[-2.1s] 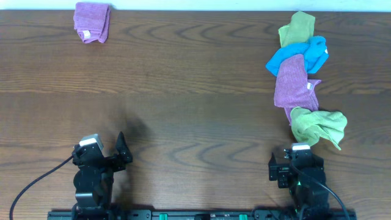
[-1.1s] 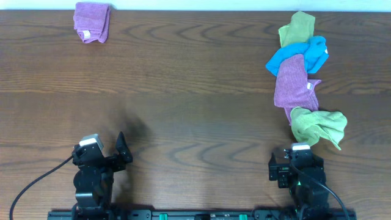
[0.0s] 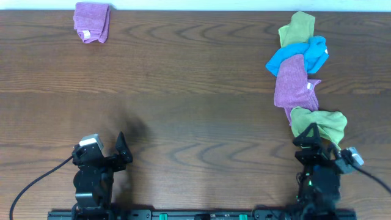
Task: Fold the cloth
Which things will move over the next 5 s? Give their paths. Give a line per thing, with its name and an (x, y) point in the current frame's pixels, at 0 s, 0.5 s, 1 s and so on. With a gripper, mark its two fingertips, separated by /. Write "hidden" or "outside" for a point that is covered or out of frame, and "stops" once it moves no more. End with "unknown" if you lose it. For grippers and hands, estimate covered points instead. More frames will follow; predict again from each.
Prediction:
light green cloth with white tag: (318, 126) (316, 127) (314, 128) (314, 132) (314, 132) (314, 133) (297, 75) (248, 53) (180, 97) (167, 106) (167, 106)
robot's right gripper: (314, 124)/(330, 145) (337, 118)/(353, 146) (320, 114)/(338, 135) (327, 121)/(351, 139) (302, 123)/(330, 127) (301, 141)/(314, 142) (316, 99)/(316, 99) (216, 49)/(231, 36) (220, 83)/(236, 72) (213, 92)/(213, 92) (214, 93)/(214, 93)

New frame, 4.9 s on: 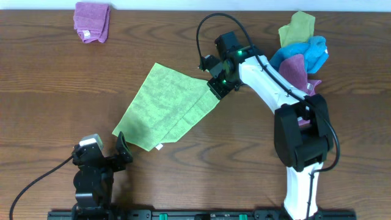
light green cloth with white tag: (167, 106) (167, 106) (174, 102) (181, 98) (189, 94) stops
robot's left gripper: (91, 141)/(120, 134) (91, 141)/(120, 134) (91, 141)/(120, 134) (91, 141)/(120, 134) (91, 141)/(120, 134) (101, 139)/(126, 132) (119, 121)/(141, 122) (146, 81)/(170, 83) (158, 48)/(181, 55) (169, 57)/(169, 57) (165, 61)/(166, 61)
robot's right gripper: (214, 92)/(214, 92) (215, 100)/(215, 100) (225, 68)/(225, 68) (218, 69)/(234, 61) (233, 61)/(233, 61) (249, 128)/(249, 128) (240, 163)/(260, 147) (224, 128)/(244, 113) (240, 114)/(262, 105) (242, 111)/(260, 104) (244, 111)/(258, 106)

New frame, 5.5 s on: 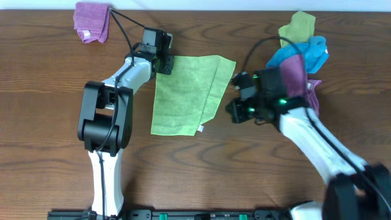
light green cloth with white tag: (189, 94) (187, 94) (183, 96) (179, 97) (178, 96) (177, 95) (177, 95) (178, 96) stops
robot's left gripper: (165, 60)/(165, 60) (164, 60)/(164, 60) (162, 60)/(162, 60) (143, 59)/(144, 59) (140, 58)/(140, 58) (141, 70)/(141, 70) (148, 108)/(149, 108) (148, 113)/(148, 113) (146, 121)/(147, 121) (141, 128)/(142, 128) (142, 112)/(143, 112)
robot's right gripper: (225, 110)/(225, 110) (207, 112)/(207, 112) (208, 115)/(208, 115) (217, 121)/(217, 121) (218, 99)/(218, 99) (228, 73)/(228, 73) (215, 72)/(215, 72) (202, 69)/(202, 69) (205, 73)/(205, 73) (209, 72)/(209, 72) (205, 61)/(221, 53)

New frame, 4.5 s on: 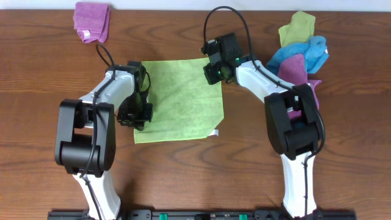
robot's left gripper: (141, 128)/(142, 128) (142, 112)/(143, 112) (135, 113)/(140, 113) (136, 128)/(142, 128) (121, 115)/(130, 114) (123, 128)/(135, 124) (125, 124)/(138, 120) (126, 123)/(140, 119) (128, 123)/(141, 118) stops
robot's right gripper: (209, 72)/(209, 72) (205, 61)/(221, 53) (216, 68)/(235, 57) (225, 78)/(240, 68) (233, 106)/(248, 97) (224, 125)/(239, 116) (217, 123)/(232, 115) (210, 124)/(223, 117) (201, 131)/(211, 128) (196, 125)/(202, 123) (199, 124)/(206, 122)

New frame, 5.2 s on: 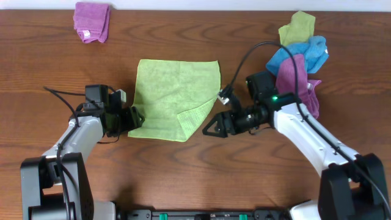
robot's right gripper: (203, 132)/(215, 130) (186, 119)/(200, 111) (176, 124)/(188, 116) (179, 130)/(188, 122) (186, 128)/(187, 127) (199, 130)/(200, 128) (209, 144)/(218, 137) (206, 125)/(206, 125) (192, 117)/(192, 117) (210, 129)/(210, 129) (216, 132)/(216, 132)

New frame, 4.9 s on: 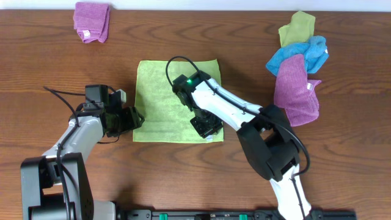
light green cloth with white tag: (178, 101) (178, 101) (178, 101) (178, 101) (178, 101) (178, 101) (178, 101) (178, 99) (177, 84) (178, 70) (179, 70)
robot's left gripper: (130, 122)/(142, 118) (130, 124)/(142, 119) (126, 132)/(135, 127) (123, 124)/(133, 118) (130, 129)/(138, 124) (133, 135)/(140, 130) (134, 140)/(140, 136) (136, 136)/(136, 135) (133, 84)/(134, 84) (139, 50)/(140, 50) (141, 67)/(141, 66)
robot's right gripper: (217, 134)/(217, 134) (236, 96)/(236, 96) (237, 138)/(237, 138) (233, 134)/(239, 134) (226, 137)/(231, 138) (222, 135)/(227, 137) (217, 137)/(221, 139) (217, 132)/(217, 132) (215, 95)/(215, 95) (218, 64)/(218, 64) (217, 70)/(217, 70)

